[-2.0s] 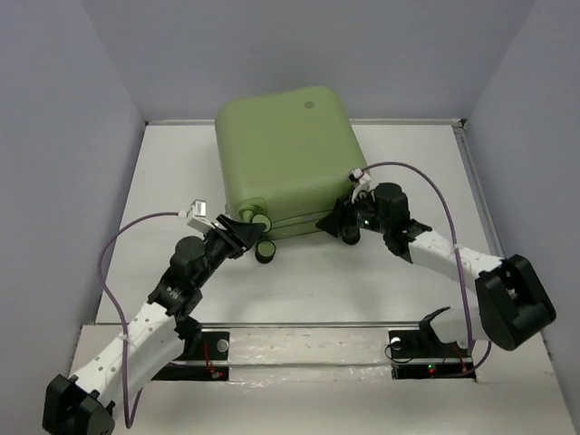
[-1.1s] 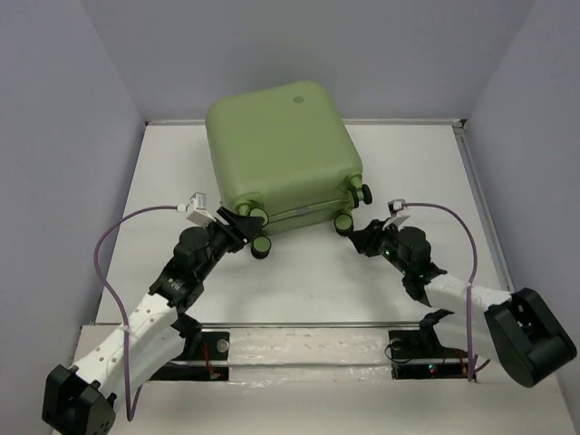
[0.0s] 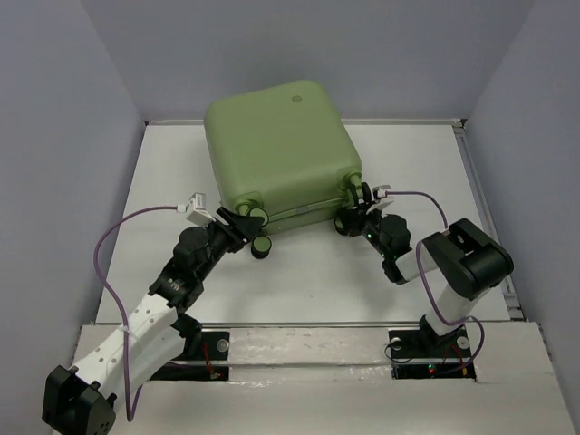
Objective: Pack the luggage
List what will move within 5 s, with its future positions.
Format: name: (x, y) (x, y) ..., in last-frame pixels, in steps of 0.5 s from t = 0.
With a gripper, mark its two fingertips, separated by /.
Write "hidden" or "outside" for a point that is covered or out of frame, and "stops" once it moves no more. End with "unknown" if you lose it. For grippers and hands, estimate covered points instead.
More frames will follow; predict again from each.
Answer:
robot's left gripper: (251, 223)/(262, 217) (251, 223)/(262, 217) (263, 221)/(274, 214) (268, 221)/(278, 214) (266, 223)/(276, 215) (266, 223)/(276, 216) (266, 223)/(276, 216) (266, 223)/(276, 216) (278, 224)/(288, 216) (272, 216)/(281, 207) (275, 227)/(283, 219)
robot's right gripper: (339, 207)/(341, 207) (340, 207)/(341, 207) (279, 249)/(280, 249) (274, 259)/(276, 257) (318, 221)/(333, 218) (319, 216)/(330, 214) (318, 207)/(326, 205) (321, 207)/(321, 207) (266, 238)/(267, 237) (231, 257)/(234, 254) (278, 247)/(299, 236)

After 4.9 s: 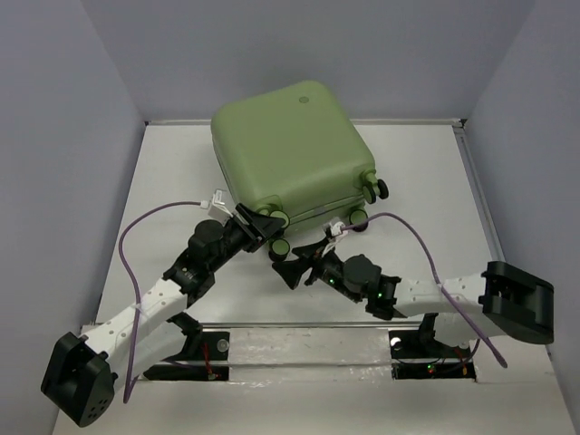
robot's left gripper: (275, 227)/(283, 219) (275, 227)/(286, 217) (270, 225)/(279, 213) (265, 227)/(276, 216) (244, 243)/(253, 238) (250, 237)/(263, 235) (254, 229)/(260, 228) (258, 228)/(259, 228) (247, 229)/(247, 229) (223, 213)/(225, 211) (184, 203)/(205, 198)
robot's right gripper: (274, 260)/(293, 247) (265, 233)/(288, 219) (254, 226)/(275, 215) (258, 222)/(273, 214) (260, 223)/(276, 216) (259, 223)/(275, 215) (258, 224)/(273, 216) (258, 224)/(273, 216) (282, 233)/(298, 224) (303, 227)/(303, 227) (298, 231)/(322, 212)

